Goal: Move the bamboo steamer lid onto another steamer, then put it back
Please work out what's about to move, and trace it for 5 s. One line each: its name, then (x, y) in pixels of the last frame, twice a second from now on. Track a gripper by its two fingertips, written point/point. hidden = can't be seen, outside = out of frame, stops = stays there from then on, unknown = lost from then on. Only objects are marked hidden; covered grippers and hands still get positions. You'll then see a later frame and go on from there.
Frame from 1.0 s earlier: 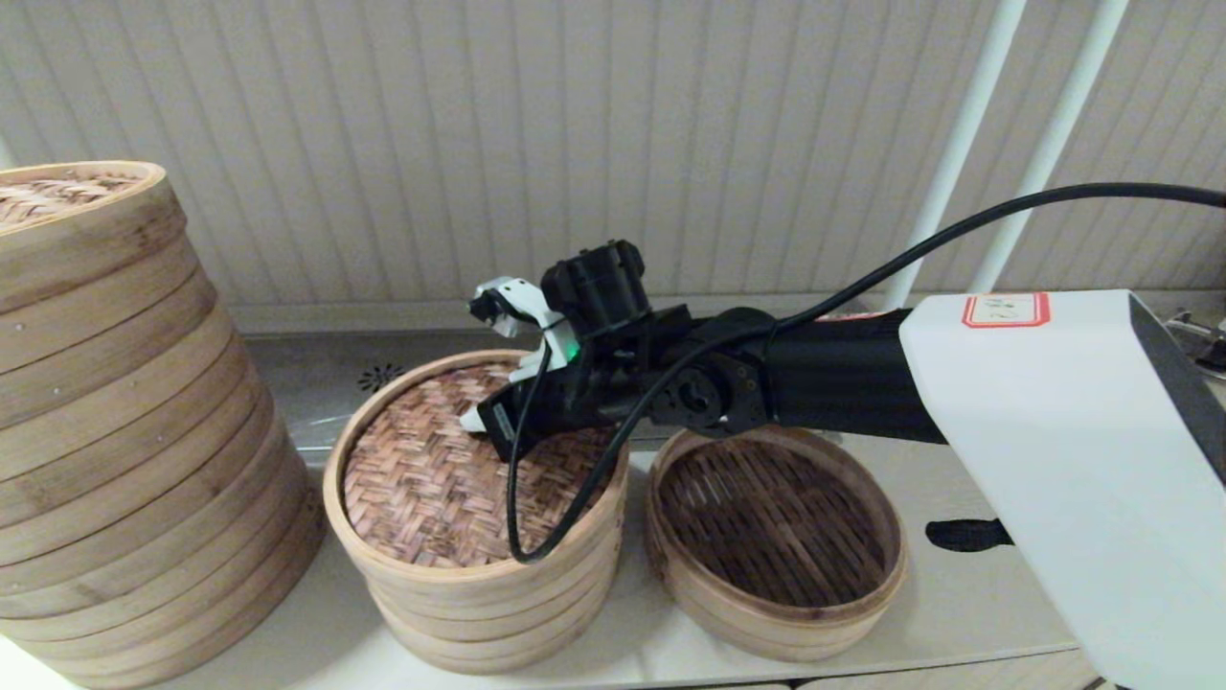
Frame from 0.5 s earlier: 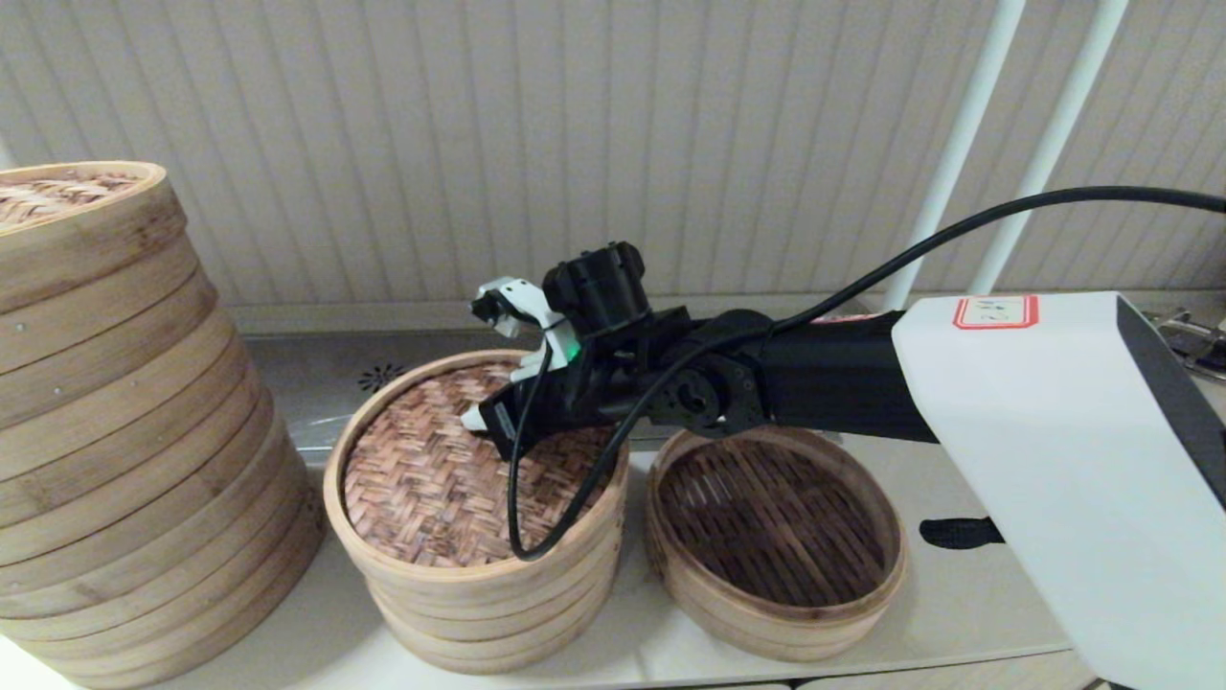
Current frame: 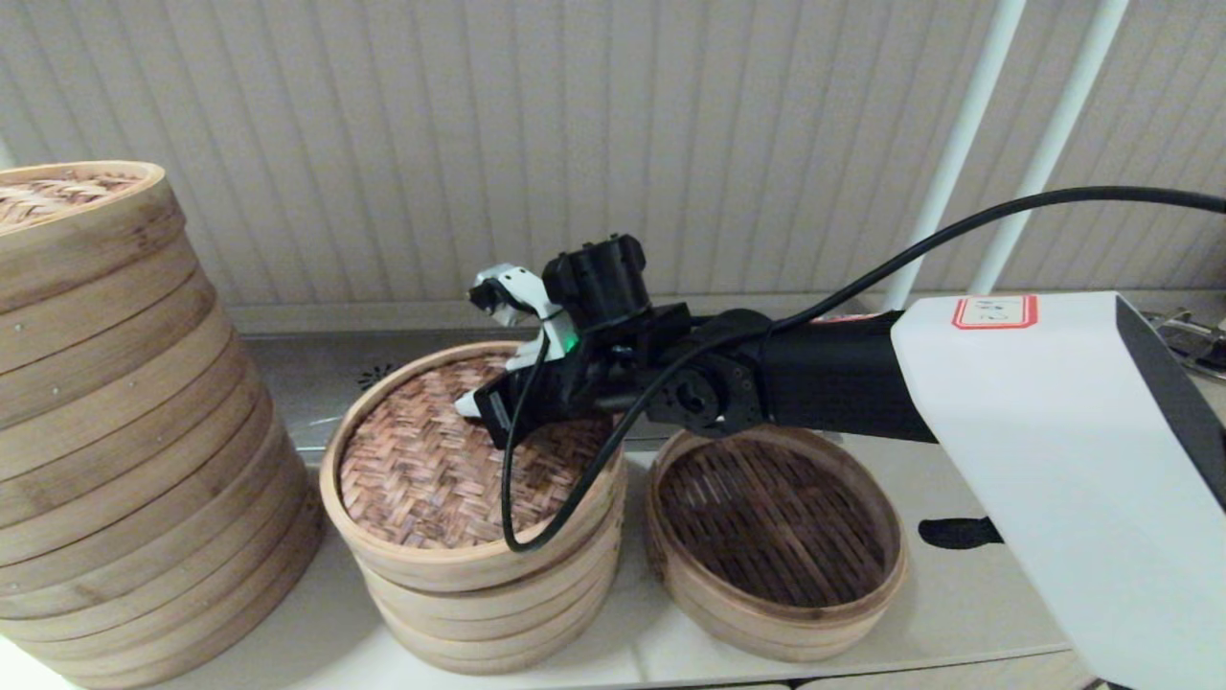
robot's right gripper: (460, 400)/(464, 397) (462, 400)/(466, 398) (470, 405)/(474, 402) (479, 419)/(483, 417) (481, 414)/(487, 410) (459, 410)/(504, 380) (523, 339)/(548, 326) (679, 282)/(681, 281) (919, 306)/(922, 305) (1185, 488)/(1190, 487) outside

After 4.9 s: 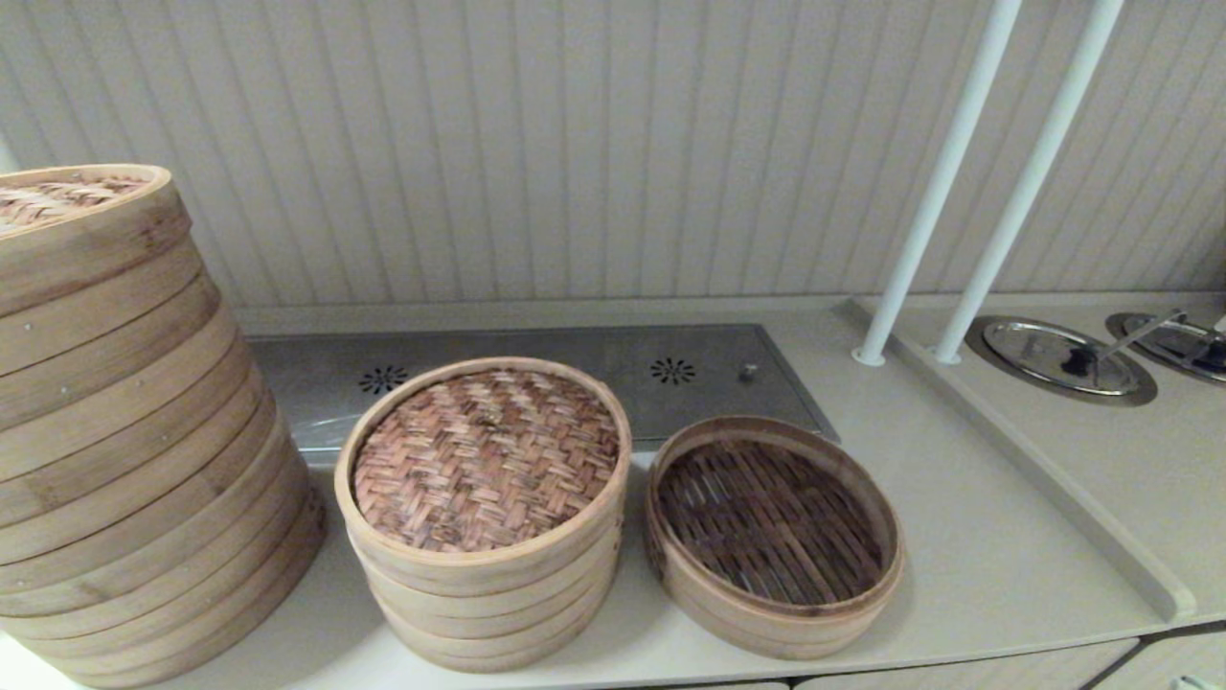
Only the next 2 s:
robot's right gripper: (1178, 686)/(1182, 685) outside outside stops

